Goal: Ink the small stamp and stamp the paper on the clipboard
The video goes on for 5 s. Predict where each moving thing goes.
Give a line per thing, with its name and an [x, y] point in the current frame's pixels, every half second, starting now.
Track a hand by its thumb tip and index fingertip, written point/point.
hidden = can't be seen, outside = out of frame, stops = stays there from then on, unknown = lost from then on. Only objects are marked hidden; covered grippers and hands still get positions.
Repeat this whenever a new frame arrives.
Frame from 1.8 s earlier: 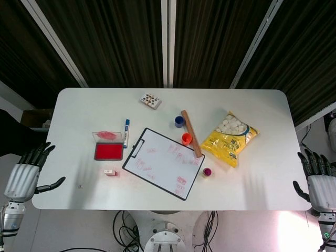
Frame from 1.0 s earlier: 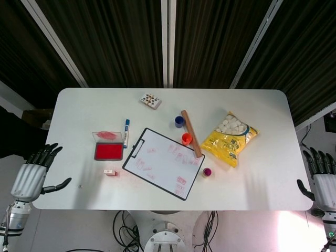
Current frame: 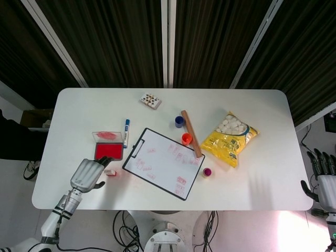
small white stamp: [110, 172] [110, 172] [110, 172] [110, 172] [110, 172] [109, 172] [109, 170] [107, 162] [107, 154] [108, 150] [108, 150]
left robot hand: [104, 183]/[113, 159] [109, 179]/[118, 160] [109, 176]/[116, 164] [109, 176]/[114, 166] [110, 176]/[113, 167] [110, 175]/[112, 168] [109, 173]/[111, 167] [106, 164]/[108, 159] [107, 157]/[108, 150] [109, 152]/[109, 146] [109, 152]/[109, 146]
right robot hand: [302, 181]/[308, 152] [303, 181]/[308, 152] [301, 181]/[306, 152] [300, 181]/[305, 152] [299, 181]/[304, 153] [299, 181]/[303, 153] stops

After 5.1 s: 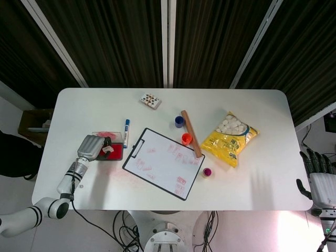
small white stamp: [108, 150] [107, 146] [133, 149] [151, 150] [151, 153] [151, 154] [152, 154] [140, 152] [120, 166] [113, 171] [110, 170]
left robot hand: [109, 152]/[109, 146] [108, 150]/[109, 143] [133, 152]/[135, 145] [152, 152]/[153, 145] [152, 156]/[154, 149] [153, 156]/[154, 150] [153, 157]/[155, 150] [141, 155]/[143, 148] [121, 170]/[122, 163] [115, 174]/[116, 167] [112, 173]/[113, 167]
right robot hand: [298, 180]/[300, 152] [299, 178]/[302, 151] [300, 180]/[303, 152] [303, 180]/[307, 152] [304, 180]/[309, 152] [304, 180]/[308, 153] [304, 181]/[309, 153] [302, 178]/[306, 151] stops

